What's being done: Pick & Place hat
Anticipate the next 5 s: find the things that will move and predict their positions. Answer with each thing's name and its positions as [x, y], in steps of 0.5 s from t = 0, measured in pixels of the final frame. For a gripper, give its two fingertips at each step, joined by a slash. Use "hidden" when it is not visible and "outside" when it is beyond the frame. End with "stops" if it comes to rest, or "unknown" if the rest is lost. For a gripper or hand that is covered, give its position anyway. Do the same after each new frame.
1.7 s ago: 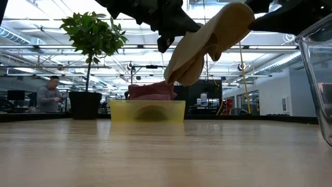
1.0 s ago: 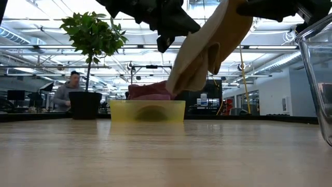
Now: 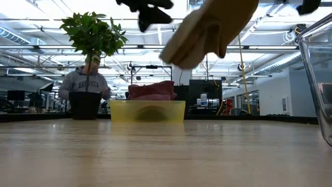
beige cloth cap: [214, 22] [224, 8] [240, 0] hidden hidden [270, 0] [255, 0] hidden hidden hidden hidden
robot's left gripper: [172, 21]/[172, 8] [157, 13]/[159, 7] [160, 16]/[161, 11] [162, 12]/[164, 7] [164, 12]/[165, 8] [164, 12]/[166, 7] [163, 14]/[165, 9] stops

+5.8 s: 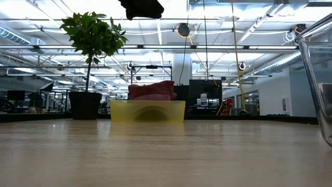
clear plastic bin: [323, 75] [323, 75] [323, 75] [323, 75] [323, 75] [327, 74] [329, 74] stops

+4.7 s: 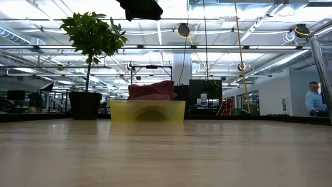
clear plastic bin: [329, 74] [329, 74] [329, 74] [329, 74] [329, 74] [329, 74] [329, 74] [329, 74] [325, 73] [322, 73] [322, 73]

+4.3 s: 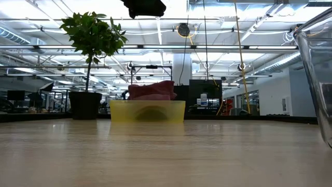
robot's left gripper: [164, 14]/[166, 10] [164, 14]/[166, 10] [163, 16]/[165, 12] [159, 23]/[161, 19] [149, 42]/[148, 36] [159, 32]/[160, 28] [130, 19]/[129, 13] [115, 34]/[113, 28] [116, 28]/[115, 22] [116, 28]/[115, 22] [112, 33]/[104, 23]
robot's right gripper: outside outside [233, 33]/[233, 33] [211, 41]/[211, 41] [215, 24]/[215, 24] [222, 38]/[222, 38] [241, 38]/[241, 38] [245, 48]/[245, 48] [244, 44]/[244, 44] stops

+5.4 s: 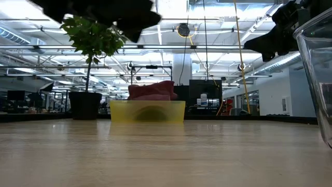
robot's left gripper: [159, 19]/[151, 8] [193, 35]/[181, 22] [252, 7]/outside [265, 47]/[260, 34] [278, 30]/[276, 14] outside [300, 29]/[301, 29] outside outside [271, 22]/[271, 22] outside
robot's right gripper: [244, 42]/[244, 42] [248, 25]/[248, 25] [250, 26]/[250, 26] [250, 32]/[250, 32] [249, 30]/[249, 30] [250, 32]/[250, 32] [251, 30]/[251, 30] [252, 28]/[252, 28] [256, 31]/[256, 31] [268, 40]/[268, 40] [268, 49]/[268, 49]

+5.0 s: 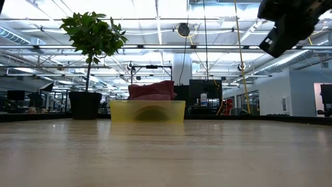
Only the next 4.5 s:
robot's left gripper: outside [178, 5]/[178, 5] [179, 7]/[179, 7] [179, 7]/[179, 7] [179, 8]/[179, 8] [178, 9]/[179, 9] [178, 10]/[178, 10] [178, 10]/[178, 10] [178, 11]/[178, 10] [164, 6]/[164, 6]
robot's right gripper: [268, 49]/[268, 49] outside outside outside outside outside outside outside outside [283, 32]/[283, 32]

